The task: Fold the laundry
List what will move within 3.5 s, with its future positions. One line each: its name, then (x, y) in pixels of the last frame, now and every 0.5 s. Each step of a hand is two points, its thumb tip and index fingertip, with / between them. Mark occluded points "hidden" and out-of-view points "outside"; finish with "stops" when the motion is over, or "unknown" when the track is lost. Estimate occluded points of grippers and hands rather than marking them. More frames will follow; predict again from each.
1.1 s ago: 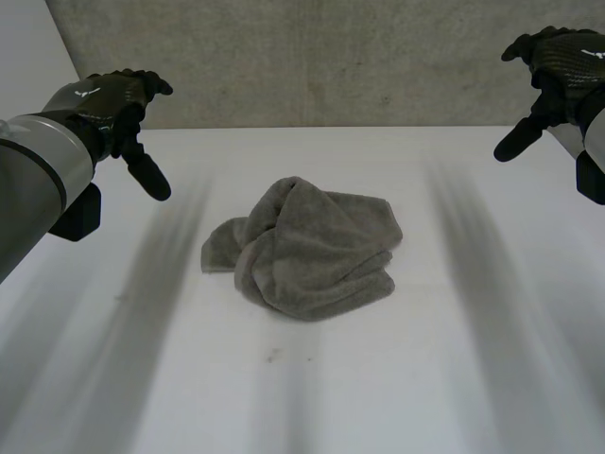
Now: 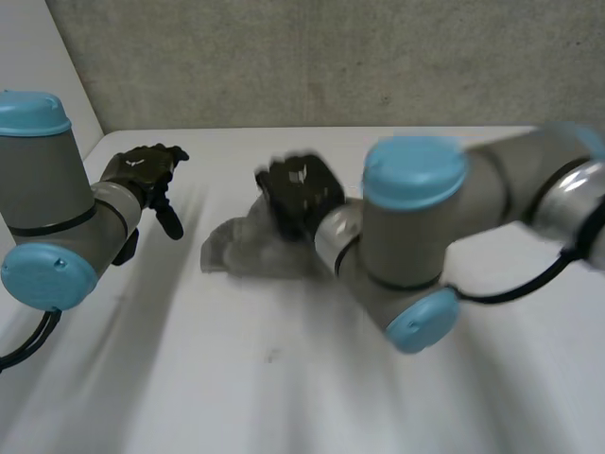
gray towel: (295, 236) (325, 213) (354, 189) (336, 290) (345, 277) stops
left robot hand: (178, 236)/(186, 158) (213, 250)/(221, 195) (249, 265)/(255, 233) (200, 281)/(213, 257) (216, 245)/(241, 164) (180, 247)/(196, 187) (207, 238)/(221, 207) (212, 247)/(216, 233)
right robot hand: (288, 236)/(267, 199) (325, 149)/(306, 116) (361, 61)/(346, 33) (429, 257)/(406, 240) (468, 226)/(449, 161) (407, 356)/(367, 272) (402, 364)/(362, 286) (403, 336)/(385, 306)

